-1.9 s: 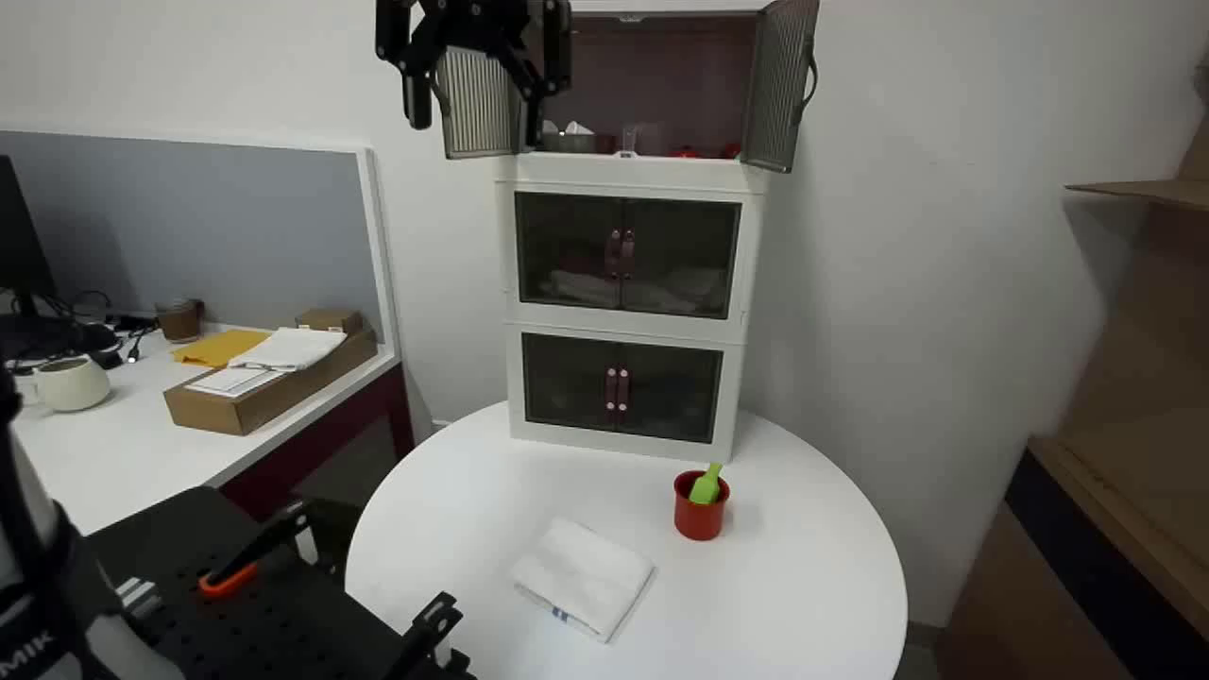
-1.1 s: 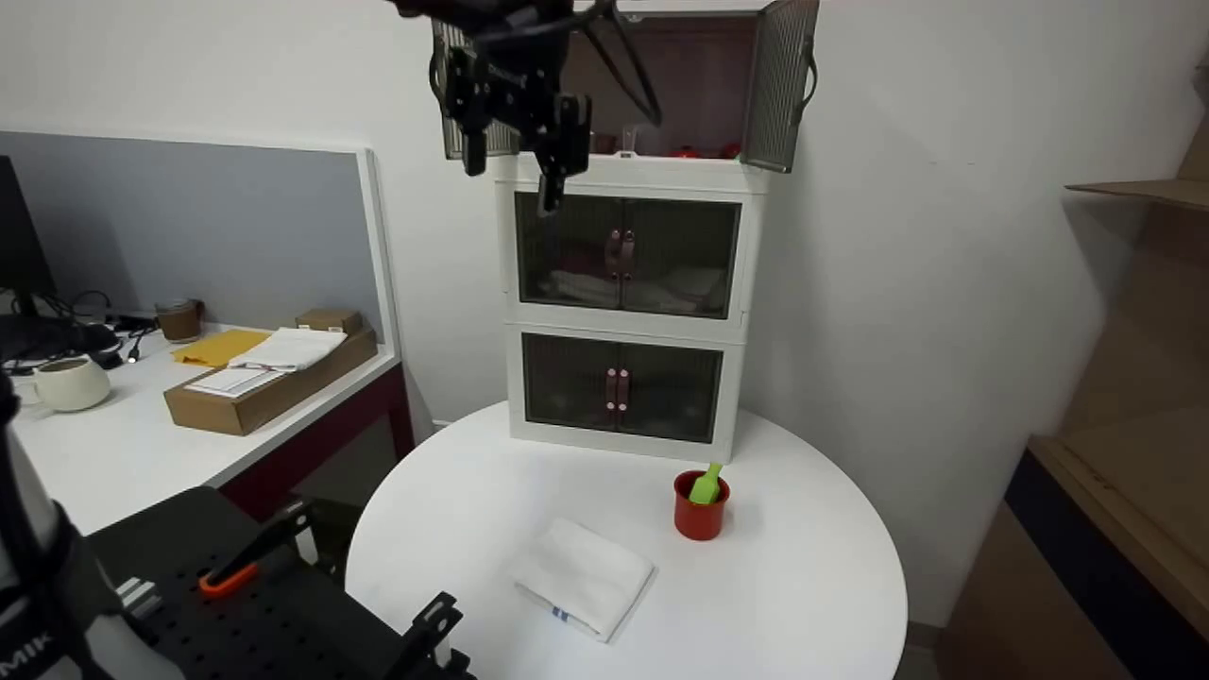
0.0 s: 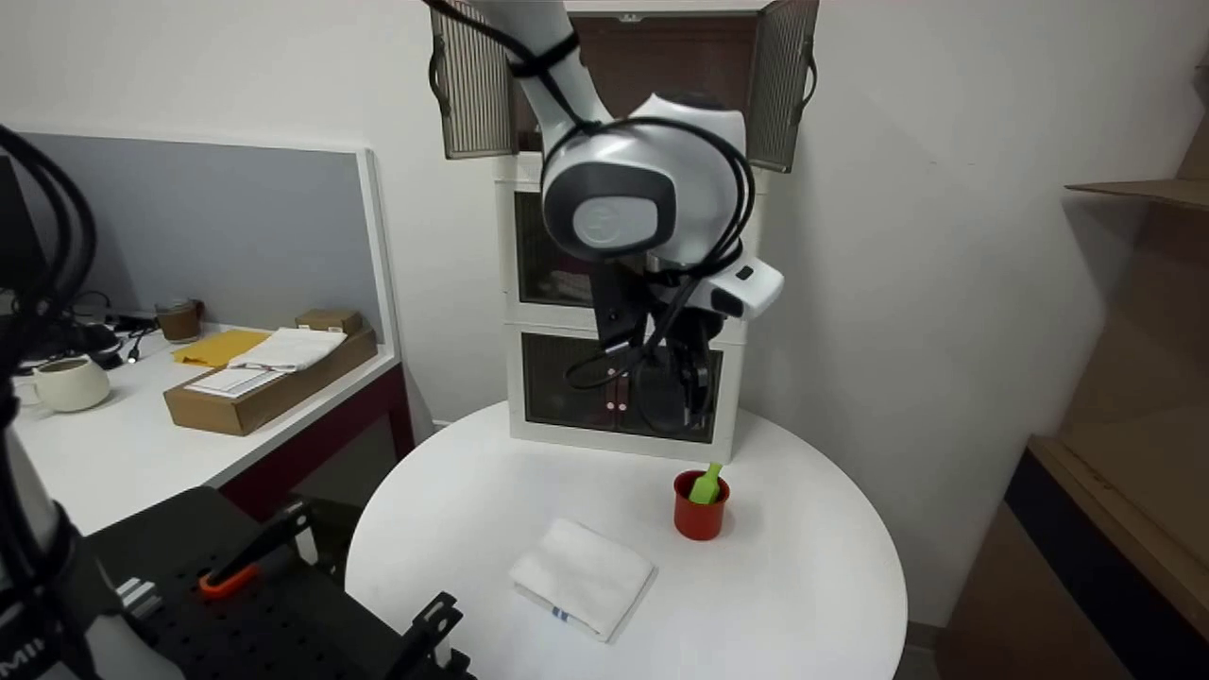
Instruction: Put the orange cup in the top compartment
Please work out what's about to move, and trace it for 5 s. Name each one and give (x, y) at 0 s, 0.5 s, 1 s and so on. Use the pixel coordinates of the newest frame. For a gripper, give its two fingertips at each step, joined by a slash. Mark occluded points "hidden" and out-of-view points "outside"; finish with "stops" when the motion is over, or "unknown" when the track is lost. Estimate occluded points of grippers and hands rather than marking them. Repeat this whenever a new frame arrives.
orange cup: (701, 506) (701, 506) (701, 506) (700, 507) (697, 510) (660, 488) (623, 463) (600, 418) (583, 332) (585, 225) (633, 162)
green toy bottle: (705, 487) (705, 487) (705, 487) (705, 487) hidden hidden (624, 444) hidden hidden (590, 207) (634, 143)
gripper: (694, 424)/(678, 377) (689, 477)/(686, 433) (689, 515)/(690, 473) (688, 540)/(691, 498) (689, 552)/(693, 521) (666, 521)/(666, 515) (628, 480)/(628, 478) (616, 451)/(615, 449) (606, 356)/(605, 354) (600, 244)/(599, 242) (644, 174)/(644, 171)

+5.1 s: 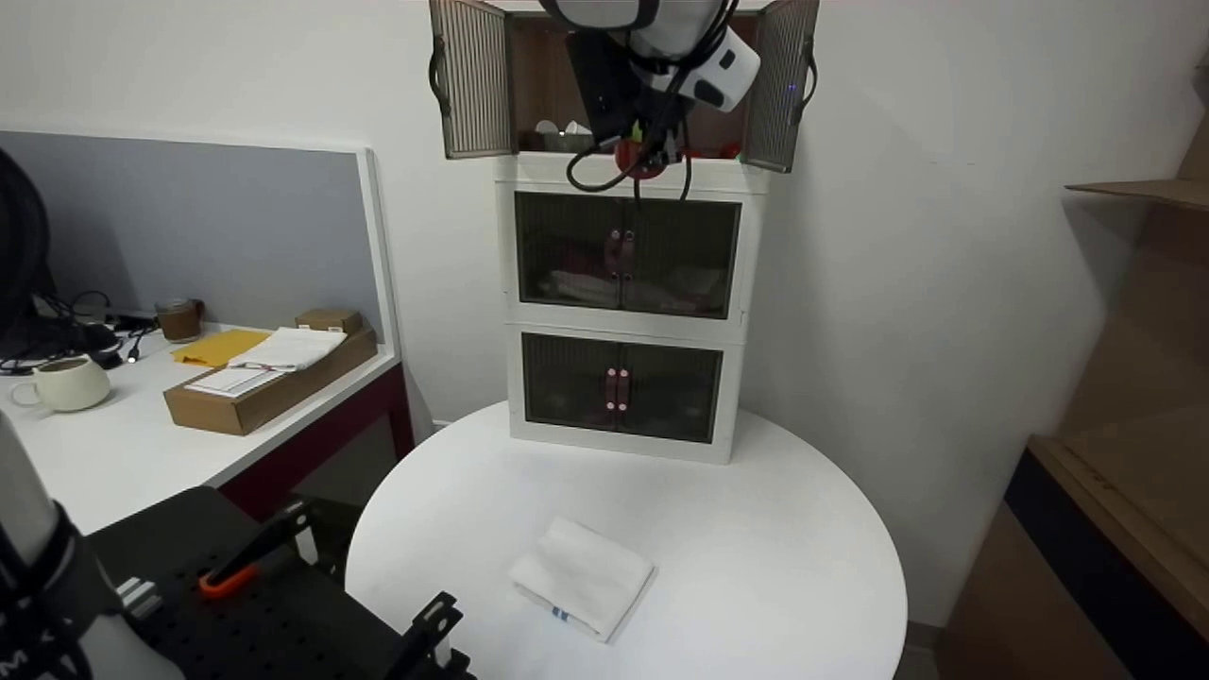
orange cup: (640, 155) (667, 141) (685, 135) (688, 133) (692, 134) (698, 137) (703, 140) stops
green toy bottle: (640, 136) (669, 122) (687, 116) (689, 114) (697, 117) (706, 121) (714, 125) stops
gripper: (650, 170)/(649, 168) (674, 157)/(674, 155) (691, 145)/(691, 143) (695, 143)/(695, 141) (692, 148)/(692, 146) (707, 158)/(707, 156) (709, 160)/(709, 157) (703, 160)/(703, 139) (694, 154)/(692, 113) (690, 145)/(685, 102) (664, 140)/(646, 94)

